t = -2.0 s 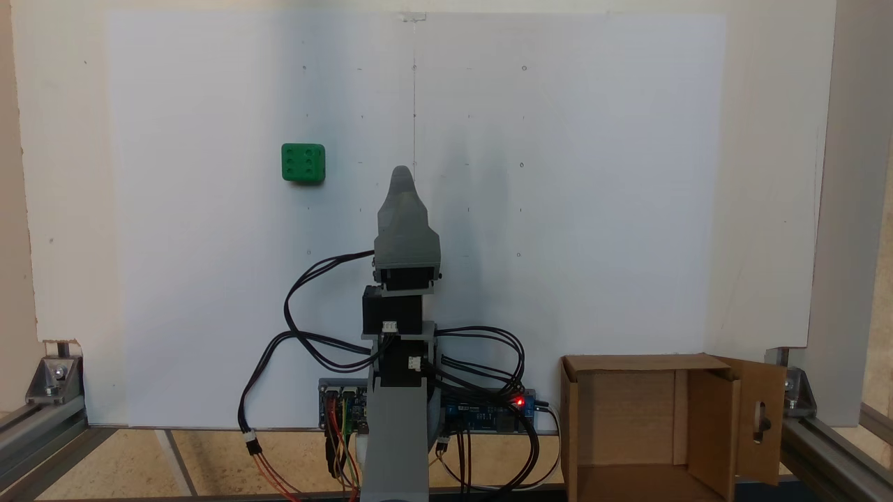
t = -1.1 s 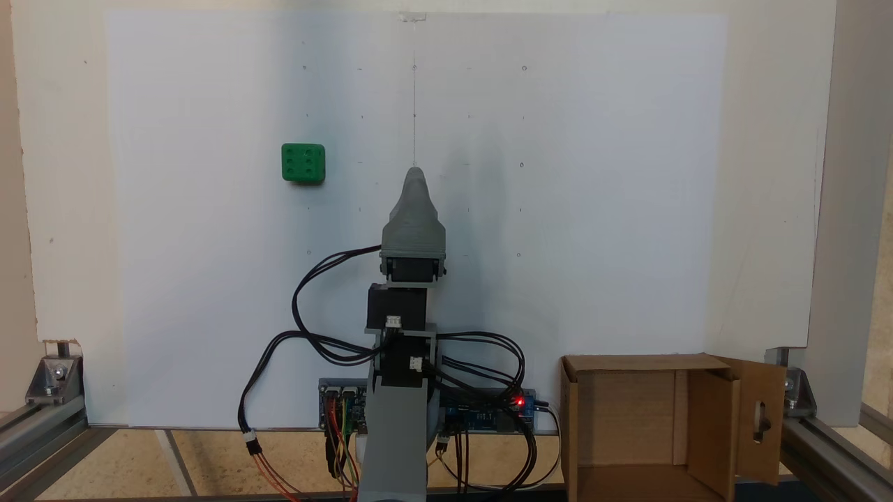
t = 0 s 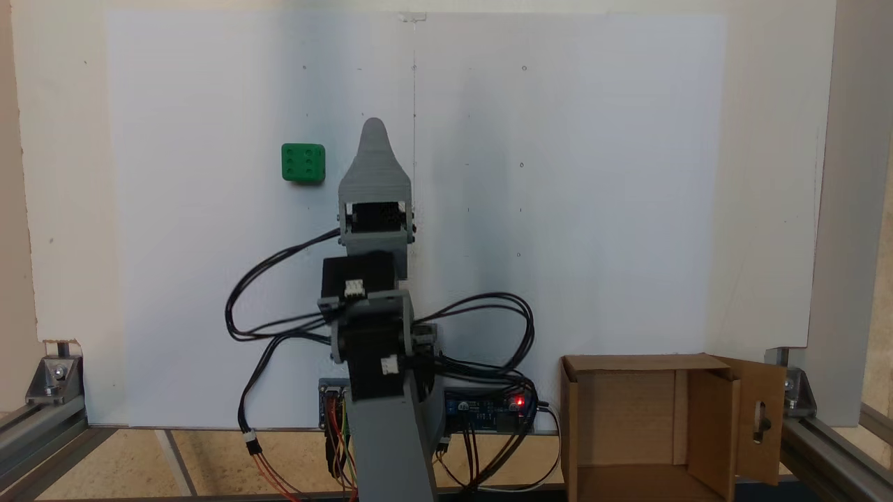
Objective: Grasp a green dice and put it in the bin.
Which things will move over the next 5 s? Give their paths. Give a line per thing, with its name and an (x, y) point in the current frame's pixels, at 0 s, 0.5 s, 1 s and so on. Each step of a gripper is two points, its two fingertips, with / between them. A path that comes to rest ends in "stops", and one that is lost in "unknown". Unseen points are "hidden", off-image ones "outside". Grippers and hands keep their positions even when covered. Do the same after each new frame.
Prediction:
gripper: (372, 116)/(370, 162) (331, 172)/(329, 232) (297, 151)/(290, 210) (297, 140)/(289, 198) (300, 125)/(291, 182) (304, 131)/(295, 186) (315, 136)/(305, 190) (310, 134)/(301, 187) (311, 135)/(303, 185) (317, 136)/(308, 183) (318, 158)/(313, 183)

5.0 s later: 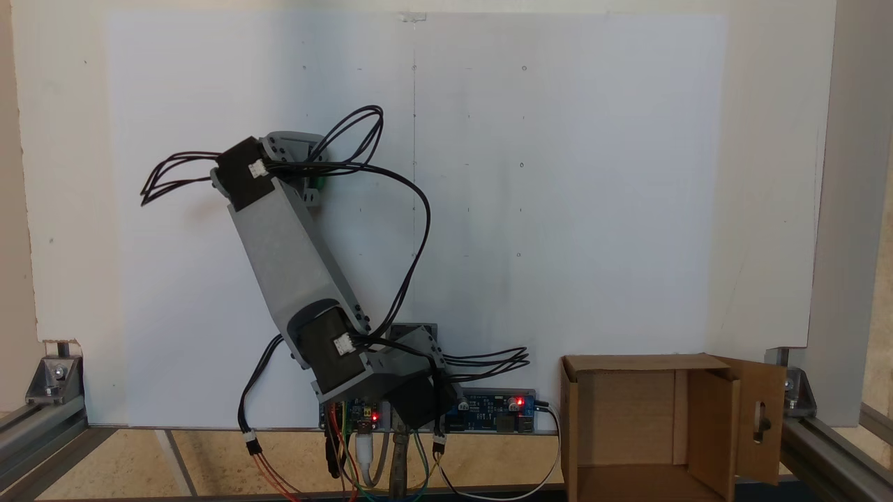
green dice: (306, 166) hidden (568, 174) (609, 285) (662, 432) (656, 431) (650, 429) stops
gripper: (318, 158)/(313, 183) (297, 123)/(289, 154) (462, 110)/(437, 134) (693, 300)/(658, 306) (681, 432)/(650, 431) (712, 436)/(652, 434) (711, 327)/(635, 328) (450, 90)/(425, 148) (440, 78)/(419, 122) (429, 114)/(411, 133) (410, 151)/(395, 149)

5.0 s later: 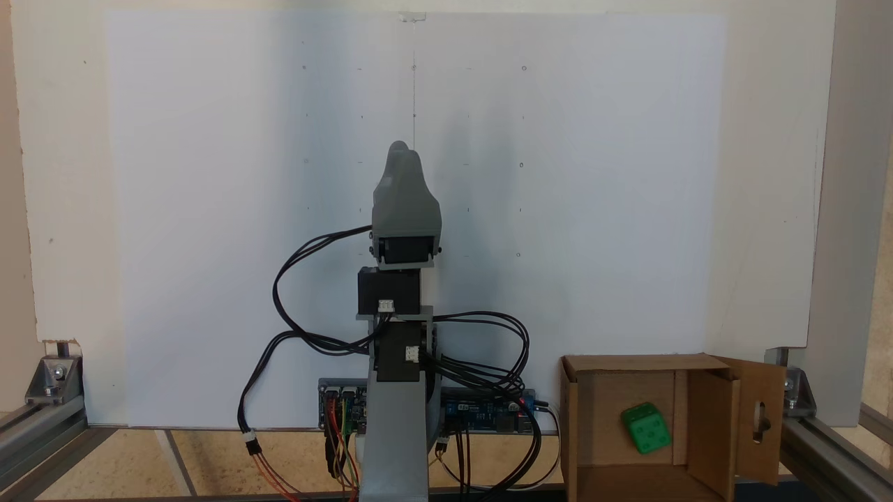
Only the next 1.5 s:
gripper: (410, 151)/(395, 149) (412, 182)/(397, 176) (411, 195)/(397, 184) (411, 195)/(397, 184)

